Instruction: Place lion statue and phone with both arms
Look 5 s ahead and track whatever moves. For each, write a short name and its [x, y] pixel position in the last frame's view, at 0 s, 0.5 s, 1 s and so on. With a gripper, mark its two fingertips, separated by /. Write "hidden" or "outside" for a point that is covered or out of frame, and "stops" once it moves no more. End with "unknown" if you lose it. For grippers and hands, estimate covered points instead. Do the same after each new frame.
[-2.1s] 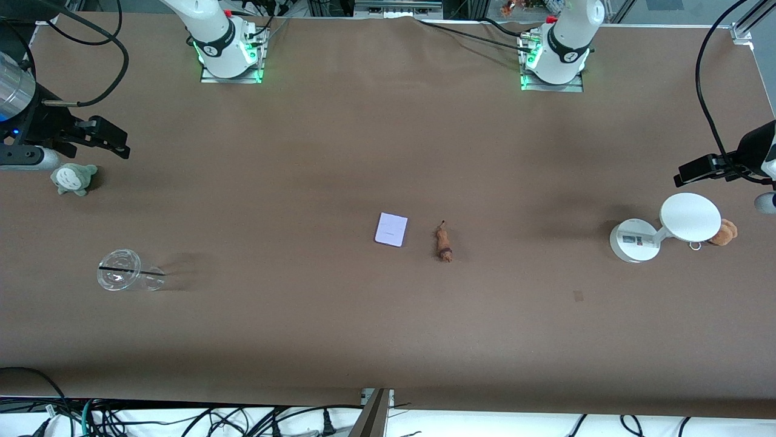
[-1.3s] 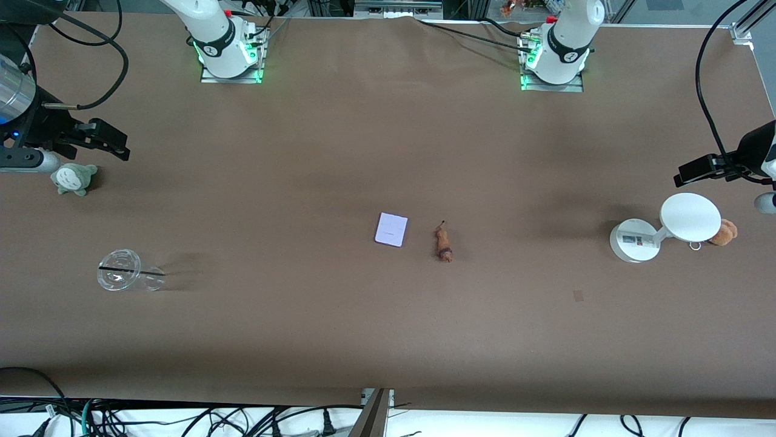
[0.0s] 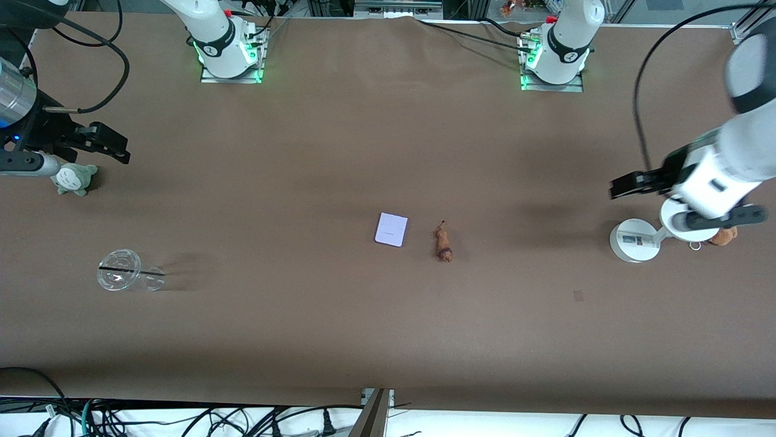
brown lion statue: [444, 243] [444, 243] [444, 243] hidden hidden hidden hidden hidden hidden [601, 246] [595, 242]
robot's left gripper: [613, 194]/[656, 189] [521, 224]/[561, 219] [451, 235]/[487, 230] [426, 242]/[459, 238] [423, 246]/[455, 244] [428, 245]/[441, 243] [445, 253]/[457, 252] [494, 257]/[507, 257] [559, 247]/[572, 246] [589, 244]/[601, 242] [577, 238]/[589, 237]
robot's right gripper: [77, 158]/[126, 160] [105, 175]/[150, 176] [143, 181]/[187, 178] [171, 179]/[214, 176] [192, 178]/[235, 177] [205, 178]/[247, 181] [250, 199]/[287, 206] [326, 213]/[357, 227] [367, 216]/[394, 229] [376, 220]/[405, 230] [376, 225]/[406, 231]

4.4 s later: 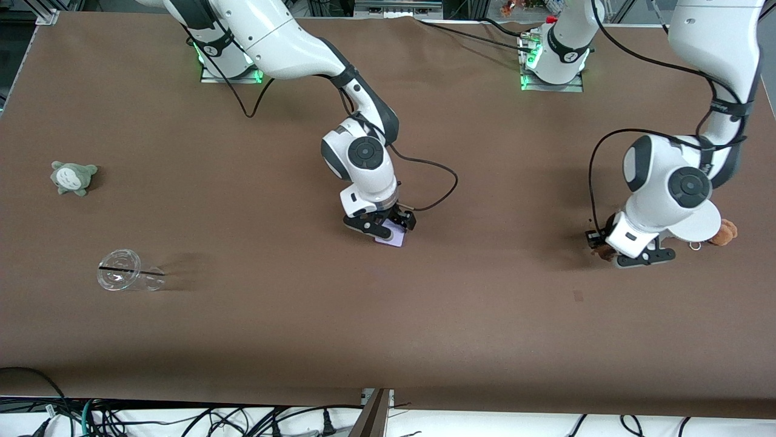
lavender folded phone: [392, 229] [392, 229] [392, 229] [388, 232] hidden hidden [221, 253] stops
robot's left gripper: [592, 245]/[604, 244] [578, 239]/[589, 238] [581, 237]/[593, 236] [583, 236]/[595, 235] [583, 240]/[602, 239] [584, 230]/[619, 227] [610, 219]/[650, 212] [662, 176]/[708, 166] stops
robot's right gripper: [376, 219]/[404, 229] [376, 224]/[405, 231] [378, 226]/[407, 232] [376, 226]/[402, 231] [334, 239]/[362, 241] [261, 247]/[291, 245] [200, 249]/[228, 248] [203, 249]/[230, 249] [205, 252]/[231, 252] [204, 249]/[233, 249] [201, 236]/[234, 237]

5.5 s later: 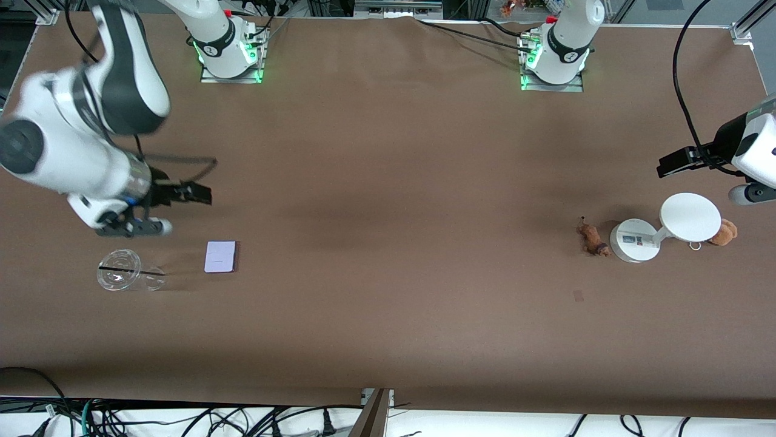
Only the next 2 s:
robot's right gripper: [169, 201]/[207, 200] [112, 133]/[156, 132] [78, 136]/[125, 137] [69, 168]/[117, 171] [74, 153]/[121, 156]

